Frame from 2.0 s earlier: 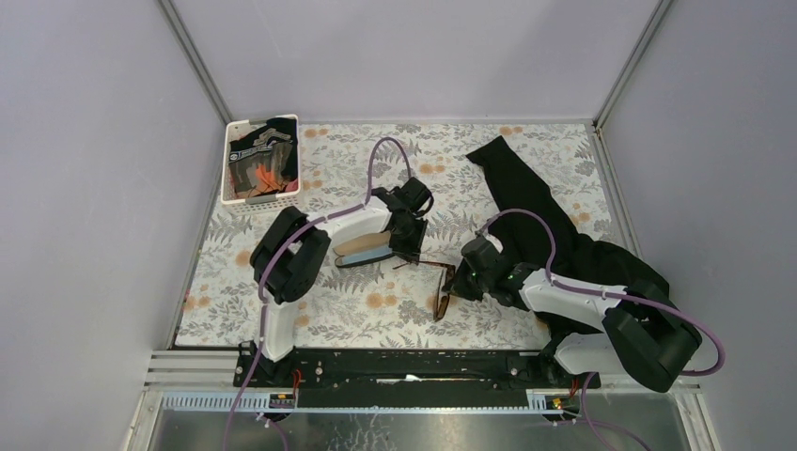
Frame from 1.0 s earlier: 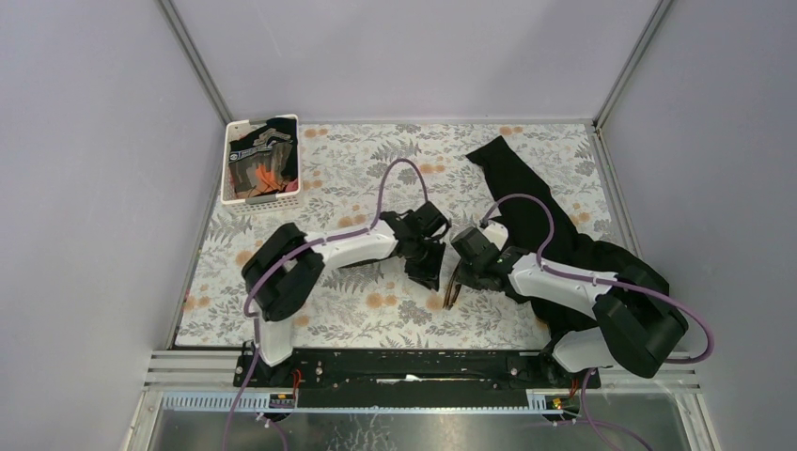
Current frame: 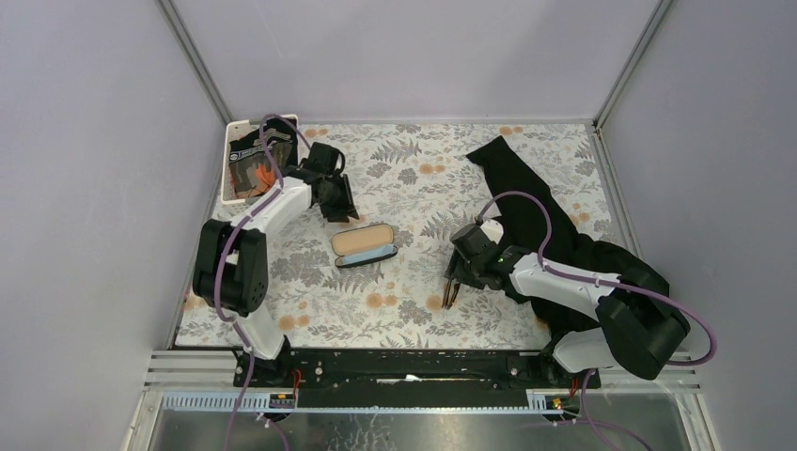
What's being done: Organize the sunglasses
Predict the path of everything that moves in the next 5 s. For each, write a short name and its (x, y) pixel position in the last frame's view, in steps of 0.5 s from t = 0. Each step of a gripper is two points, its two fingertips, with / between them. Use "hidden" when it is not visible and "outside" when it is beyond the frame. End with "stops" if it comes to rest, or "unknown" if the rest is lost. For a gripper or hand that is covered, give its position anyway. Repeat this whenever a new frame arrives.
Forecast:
brown sunglasses: (452, 283) (453, 283) (450, 273) (445, 269) (440, 269) (437, 268) (435, 272) (434, 277) stops
black glasses case with tan lining: (364, 245) (370, 258) (386, 268) (386, 268) (386, 269) (392, 273) (403, 277) (413, 281) stops
robot's left gripper: (349, 219)/(357, 216) (348, 243)/(355, 240) (367, 249)/(375, 247) (354, 238)/(364, 235) (354, 250)/(367, 246) (368, 267)/(378, 263) (382, 280)/(392, 276) (385, 282)/(394, 278) stops
robot's right gripper: (447, 272)/(463, 278) (453, 273)/(459, 275) (445, 266)/(451, 266) (440, 264)/(446, 264) (436, 264)/(441, 263) (427, 255)/(433, 255) (424, 254)/(430, 256) (429, 267)/(435, 267) (428, 274)/(434, 274) stops

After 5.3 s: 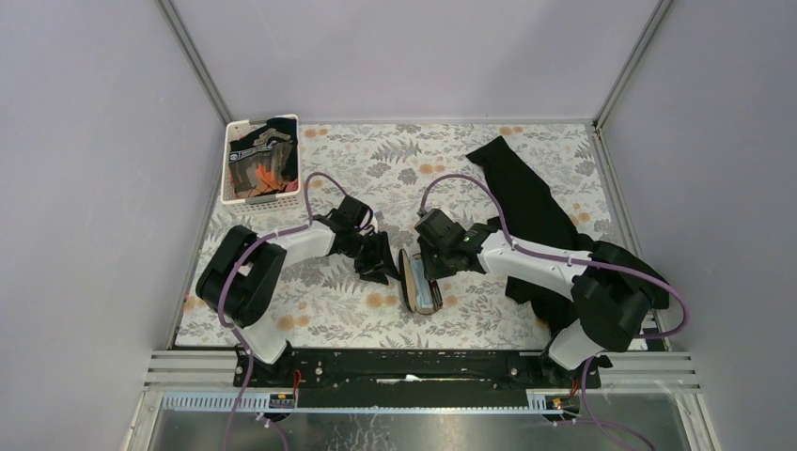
brown sunglasses: (432, 280) (433, 277) (432, 274) (434, 278) (432, 281) (426, 281) (420, 282) stops
robot's right gripper: (427, 275)/(433, 274) (428, 272)/(433, 270) (426, 266)/(431, 264) (430, 272)/(435, 271) (431, 275)/(437, 274) (422, 279)/(443, 275) (417, 269)/(438, 266) (440, 273)/(451, 273) (439, 273)/(447, 276) (430, 271)/(438, 274) (431, 273)/(436, 275)

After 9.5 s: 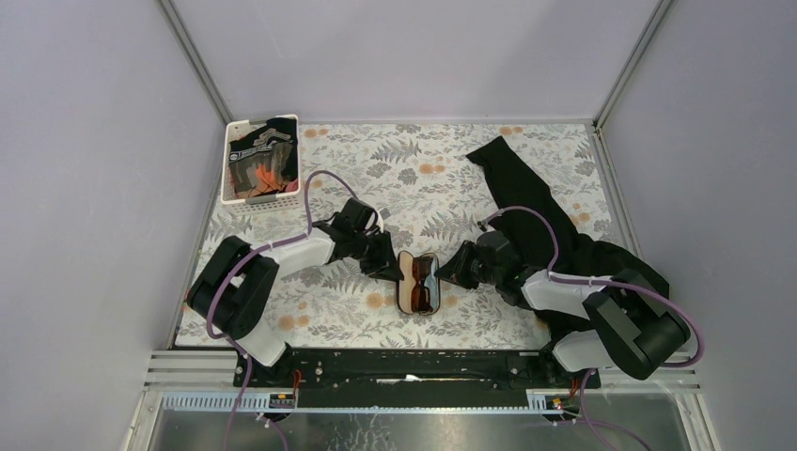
black glasses case with tan lining: (418, 283) (423, 283) (427, 283) (431, 283) (431, 283) (432, 283) (429, 284) (425, 289) (421, 293) (428, 292) (433, 291)
robot's left gripper: (401, 278)/(404, 277) (408, 281)/(411, 280) (413, 282)/(416, 281) (415, 281)/(418, 280) (418, 278)/(421, 278) (419, 276)/(423, 276) (422, 272)/(428, 273) (439, 277)/(448, 278) (431, 271)/(440, 272) (408, 276)/(421, 276) (406, 278)/(426, 278)
robot's right gripper: (436, 273)/(439, 274) (438, 271)/(441, 272) (440, 269)/(443, 271) (441, 270)/(443, 271) (442, 272)/(445, 273) (443, 274)/(446, 275) (446, 278)/(447, 279) (434, 290)/(435, 291) (431, 289)/(435, 290) (436, 284)/(443, 286) (448, 286)/(448, 286)

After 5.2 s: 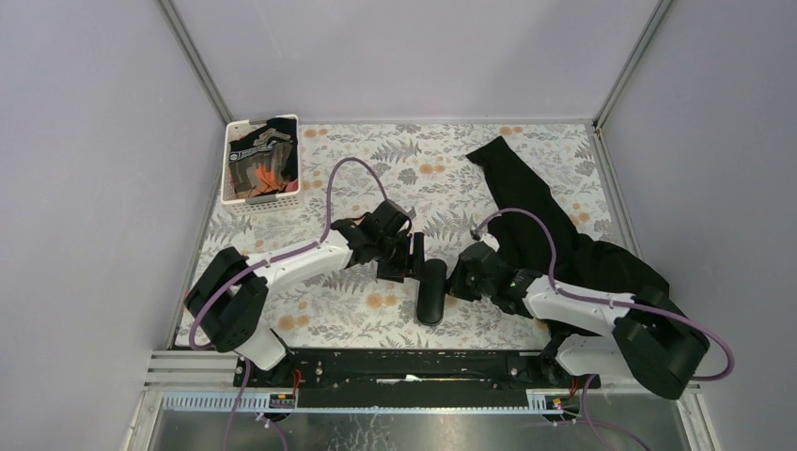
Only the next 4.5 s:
black glasses case with tan lining: (431, 292) (423, 292) (421, 290) (423, 286) (413, 275) (413, 274) (403, 258) (389, 238) stops
robot's left gripper: (405, 280)/(427, 280) (406, 294)/(433, 295) (413, 303)/(433, 304) (413, 295)/(433, 297) (400, 282)/(427, 286) (397, 277)/(426, 281) (399, 270)/(420, 274) (372, 241)/(398, 240) (352, 195)/(385, 193) (327, 212)/(361, 209)
robot's right gripper: (443, 287)/(444, 287) (434, 287)/(435, 288) (431, 285)/(435, 286) (439, 279)/(450, 283) (459, 275)/(475, 281) (461, 274)/(479, 281) (461, 274)/(480, 281) (461, 274)/(486, 283) (488, 212)/(524, 224) (509, 215)/(544, 229)

